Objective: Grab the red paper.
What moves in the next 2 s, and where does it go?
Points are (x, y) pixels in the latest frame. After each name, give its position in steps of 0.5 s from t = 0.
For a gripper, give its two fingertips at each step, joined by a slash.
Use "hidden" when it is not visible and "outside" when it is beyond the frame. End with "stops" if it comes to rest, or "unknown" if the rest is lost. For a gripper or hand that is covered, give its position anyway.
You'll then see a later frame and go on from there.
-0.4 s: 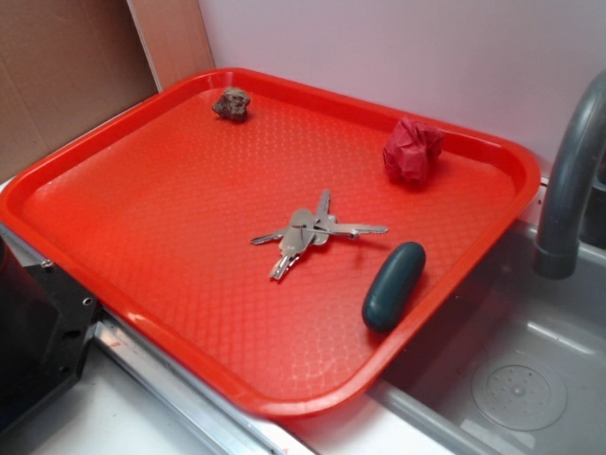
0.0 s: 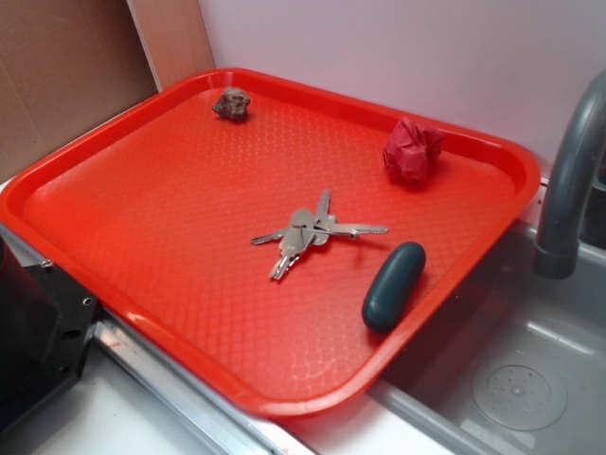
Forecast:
robot's right gripper: outside (169, 65)/(222, 96) (305, 113)/(356, 145) (399, 141)/(447, 167) (366, 135)/(400, 159)

